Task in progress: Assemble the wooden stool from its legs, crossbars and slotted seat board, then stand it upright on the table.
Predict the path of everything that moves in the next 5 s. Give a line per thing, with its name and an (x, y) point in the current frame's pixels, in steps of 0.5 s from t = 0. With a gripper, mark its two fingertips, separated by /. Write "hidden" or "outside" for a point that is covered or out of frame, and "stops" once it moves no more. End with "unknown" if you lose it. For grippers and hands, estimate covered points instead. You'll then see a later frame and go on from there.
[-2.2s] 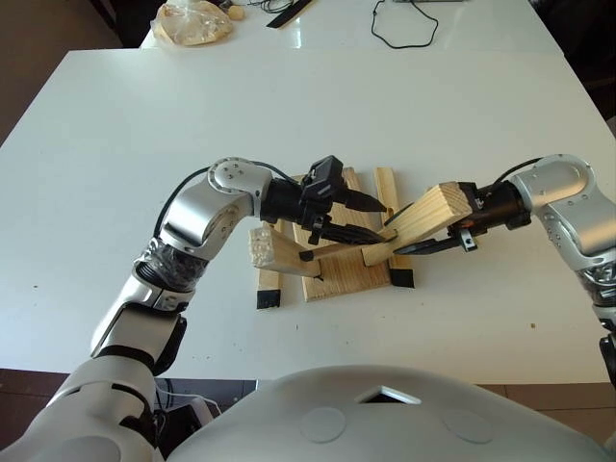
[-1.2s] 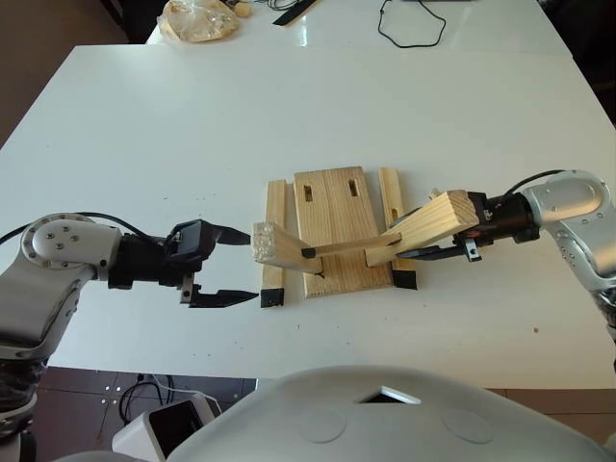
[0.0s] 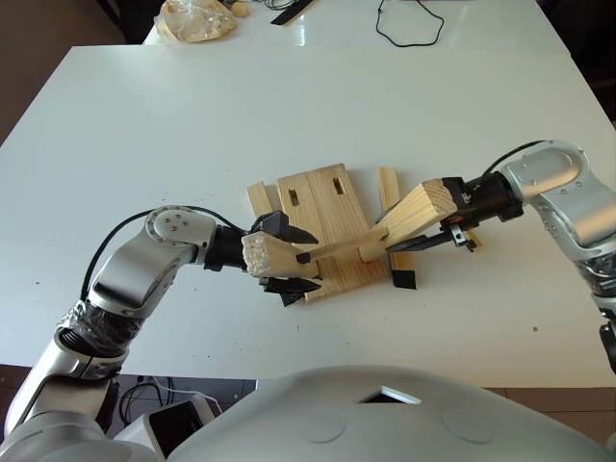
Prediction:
wooden stool seat with two legs and crossbar: (339, 229) (354, 227) (357, 228) (357, 228) (358, 228) (357, 228) (356, 228) (370, 235) (363, 230) (350, 222) (345, 220)
black-tipped wooden leg: (274, 244) (274, 244) (274, 244) (274, 244) (274, 244) (257, 248) (248, 243) (246, 242) (241, 244) (234, 248) (231, 249)
black-tipped wooden leg: (398, 228) (398, 228) (397, 227) (397, 227) (397, 227) (422, 226) (437, 230) stops
left gripper: (319, 242)/(321, 286) (274, 204)/(283, 255) (266, 215)/(275, 269) (271, 207)/(288, 259) (287, 216)/(297, 260) (264, 218)/(277, 265) (261, 182)/(275, 233) (306, 195)/(325, 244) (320, 187)/(342, 234) (324, 172)/(348, 217) (317, 156)/(340, 199)
right gripper: (375, 220)/(385, 250) (387, 220)/(395, 249) (405, 220)/(410, 264) (418, 201)/(430, 238) (388, 199)/(400, 234) (418, 199)/(426, 238) (444, 192)/(437, 231) (408, 287)/(416, 328) (399, 290)/(405, 327) (399, 262)/(399, 295) (381, 280)/(383, 315)

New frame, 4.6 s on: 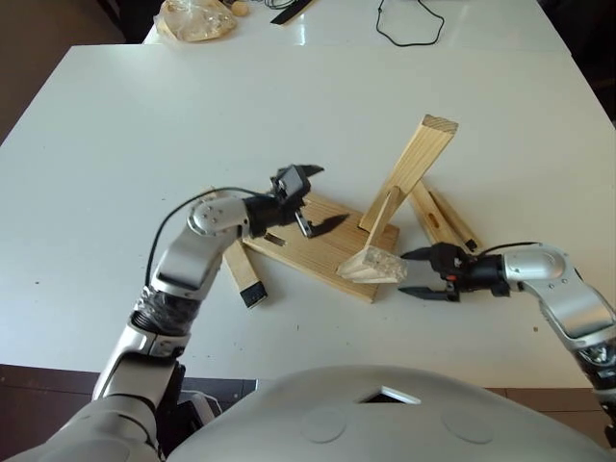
wooden stool seat with two legs and crossbar: (347, 220) (344, 220) (339, 217) (326, 195) (325, 192) (326, 190) (323, 184) (328, 179) (332, 174) (331, 176) (329, 184)
left gripper: (324, 168)/(349, 214) (315, 153)/(338, 196) (308, 141)/(328, 182) (307, 146)/(327, 188) (304, 147)/(325, 186) (306, 150)/(327, 189) (311, 163)/(332, 203) (314, 176)/(333, 216) (317, 189)/(334, 230) (259, 137)/(279, 167) (272, 161)/(283, 199)
right gripper: (399, 256)/(398, 289) (376, 286)/(379, 322) (356, 302)/(363, 339) (369, 245)/(366, 276) (366, 259)/(369, 297) (346, 275)/(348, 311) (358, 256)/(355, 288) (369, 231)/(362, 260) (380, 206)/(368, 233) (363, 238)/(356, 269) (356, 227)/(347, 256)

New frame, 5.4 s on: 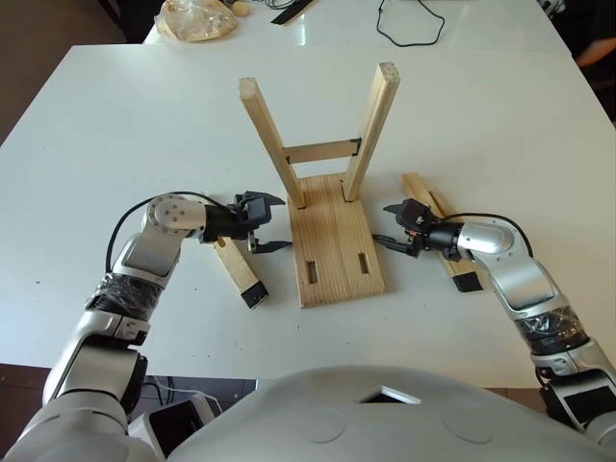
black-tipped wooden leg: (227, 250) (227, 250) (227, 250) (227, 250) (234, 243) (241, 239) stops
thin wooden crossbar: (453, 219) (453, 219) (453, 219) (453, 219) (454, 223) (475, 177) (452, 97) (416, 12) (371, 34) (337, 54) (326, 70)
left gripper: (286, 203)/(293, 243) (282, 201)/(295, 240) (228, 216)/(248, 251) (174, 231)/(202, 262) (197, 219)/(223, 252) (197, 193)/(226, 224) (247, 104)/(279, 137) (310, 0)/(346, 36) (337, 0)/(372, 3) (341, 0)/(365, 3) (341, 19)/(359, 31)
right gripper: (382, 209)/(371, 235) (384, 215)/(374, 244) (441, 206)/(424, 233) (499, 198)/(475, 222) (478, 229)/(466, 240) (498, 194)/(488, 200) (472, 109)/(458, 120) (432, 16)/(414, 34) (393, 52)/(375, 65) (372, 84)/(358, 97) (370, 91)/(355, 111)

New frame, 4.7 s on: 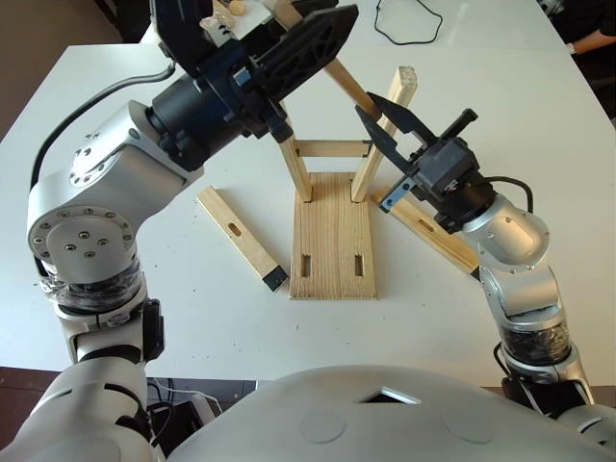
thin wooden crossbar: (324, 58) (327, 79) (222, 147) (205, 195) (211, 208) (221, 211) (222, 213) (229, 212) (233, 216) (230, 220) (221, 217)
left gripper: (339, 0)/(357, 6) (343, 32)/(360, 48) (240, 114)/(252, 134) (216, 169)/(226, 186) (221, 184)/(231, 199) (233, 191)/(243, 206) (237, 196)/(244, 212) (244, 192)/(252, 206) (244, 203)/(256, 217) (236, 215)/(252, 232) (224, 189)/(245, 210)
right gripper: (367, 91)/(354, 106) (372, 91)/(356, 115) (443, 107)/(421, 133) (456, 118)/(434, 141) (451, 122)/(432, 145) (444, 124)/(425, 146) (437, 129)/(420, 150) (428, 132)/(413, 152) (425, 129)/(411, 151) stops

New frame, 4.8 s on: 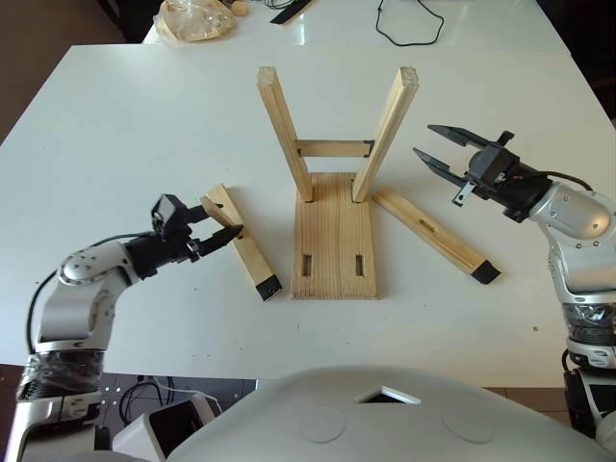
left gripper: (223, 205)/(244, 225) (224, 164)/(247, 187) (226, 129)/(249, 153) (227, 114)/(251, 138) (226, 80)/(254, 109) (262, 172)/(284, 205) (269, 264)/(284, 296) (239, 264)/(253, 294) (225, 246)/(245, 270) (220, 247)/(246, 263) (210, 248)/(239, 257)
right gripper: (427, 126)/(413, 147) (428, 127)/(413, 148) (428, 126)/(412, 148) (424, 124)/(409, 146) (420, 126)/(407, 147) (425, 130)/(411, 151) (431, 135)/(416, 156) (431, 139)/(415, 159) (432, 145)/(416, 165) (436, 151)/(420, 171) (439, 152)/(422, 171)

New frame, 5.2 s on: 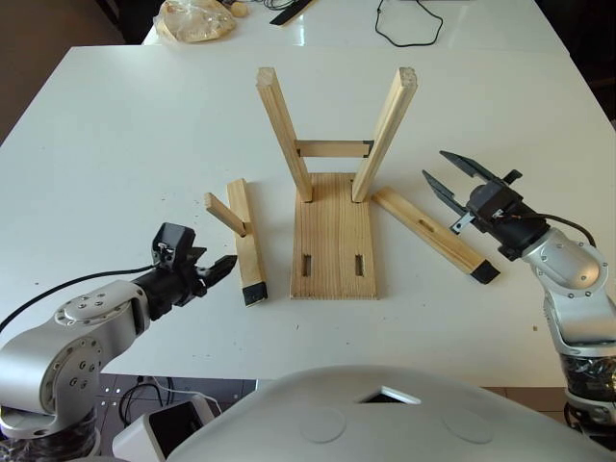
black-tipped wooden leg: (247, 242) (247, 242) (247, 242) (243, 242) (238, 244) (237, 244) (212, 190) (180, 121) (149, 52) (253, 47) (392, 58)
thin wooden crossbar: (225, 215) (225, 215) (225, 215) (209, 219) (216, 217) (224, 216) (187, 160) (139, 91) (91, 22) (187, 11) (318, 13)
left gripper: (207, 248)/(237, 255) (199, 240)/(231, 244) (225, 252)/(252, 254) (228, 264)/(255, 271) (222, 262)/(250, 271) (227, 263)/(257, 264) (199, 218)/(231, 217) (161, 160)/(197, 160) (123, 102)/(163, 103) (204, 97)/(240, 118) (314, 105)/(346, 151)
right gripper: (440, 151)/(422, 170) (439, 150)/(422, 169) (439, 155)/(422, 173) (436, 156)/(419, 173) (438, 157)/(421, 175) (434, 160)/(418, 177) (470, 133)/(451, 150) (516, 99)/(493, 115) (562, 65)/(535, 79) (536, 61)/(513, 79) (491, 64)/(474, 87)

